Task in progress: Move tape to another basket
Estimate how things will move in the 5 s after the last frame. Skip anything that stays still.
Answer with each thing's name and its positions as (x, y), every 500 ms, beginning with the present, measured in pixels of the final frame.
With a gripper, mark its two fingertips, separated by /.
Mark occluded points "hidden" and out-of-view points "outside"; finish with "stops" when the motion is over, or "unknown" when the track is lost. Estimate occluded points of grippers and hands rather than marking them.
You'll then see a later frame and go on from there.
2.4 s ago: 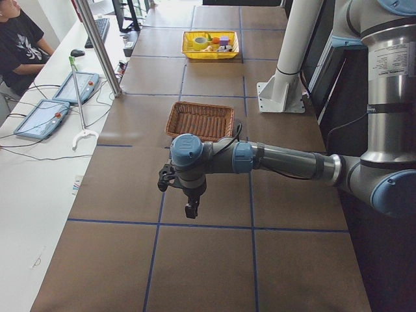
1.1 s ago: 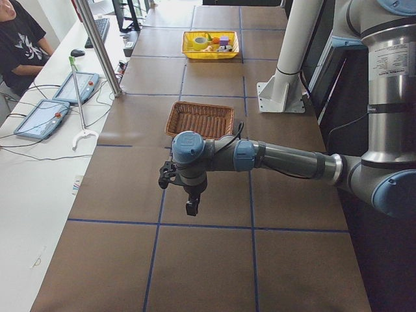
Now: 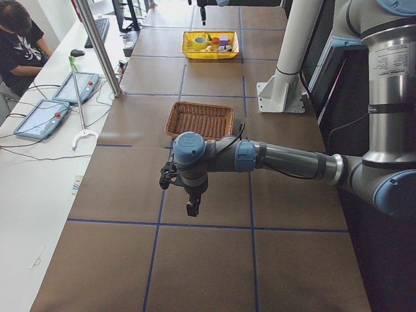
yellow tape roll: (200, 44) (200, 44) (200, 44) (201, 44) (202, 41) (203, 38) (206, 33) (214, 27) (219, 21) (225, 16) (231, 15)
robot's left gripper: (196, 212)/(202, 189) (195, 209)/(202, 187) (195, 209)/(202, 187) (195, 208)/(201, 186) (193, 193)/(200, 171) (192, 151)/(196, 130) (196, 103)/(196, 83) (209, 68)/(207, 49) (223, 41)/(220, 21) (229, 27)/(226, 7) (230, 21)/(228, 2)
robot's right gripper: (203, 30)/(202, 25) (200, 38)/(198, 34) (201, 42)/(199, 38) (201, 43)/(200, 41) (197, 36)/(197, 36) (200, 34)/(201, 34) (210, 35)/(210, 36) (214, 31)/(214, 32) (217, 29)/(218, 31) (229, 24)/(230, 27) (235, 24)/(235, 27)

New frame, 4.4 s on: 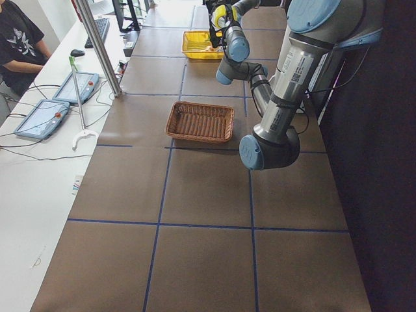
yellow tape roll: (224, 16) (230, 15) (234, 14) (235, 15) (235, 15) (235, 16) (234, 16) hidden (206, 83) (205, 91) (202, 107)
robot's left gripper: (229, 28)/(226, 9) (229, 22)/(227, 3) (232, 20)/(230, 1) (234, 19)/outside (234, 16)/outside (233, 11)/(232, 5) (232, 7)/(232, 7) (224, 20)/(224, 20) (212, 56)/(212, 56) (204, 90)/(204, 90) (198, 112)/(198, 111)
robot's right gripper: (227, 25)/(227, 28) (234, 24)/(235, 27) (236, 24)/(236, 27) (237, 25)/(238, 28) (237, 26)/(238, 29) (237, 24)/(239, 30) (235, 18)/(239, 32) (226, 16)/(229, 30) (208, 21)/(210, 31) (198, 29)/(199, 32) (198, 30)/(198, 30)

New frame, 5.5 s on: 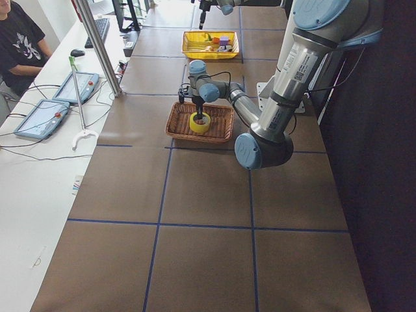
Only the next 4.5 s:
robot's left gripper: (200, 118)/(200, 118) (202, 118)/(202, 118) (202, 120)/(202, 113) (191, 112)/(192, 99) (176, 140)/(183, 124) (164, 189)/(176, 170) (171, 211)/(182, 189) (178, 213)/(188, 191) (189, 219)/(197, 196) (189, 223)/(197, 200)
robot's right gripper: (200, 32)/(200, 31) (200, 32)/(200, 31) (200, 31)/(200, 30) (198, 26)/(198, 25) (199, 11)/(197, 8) (205, 0)/outside outside outside stops

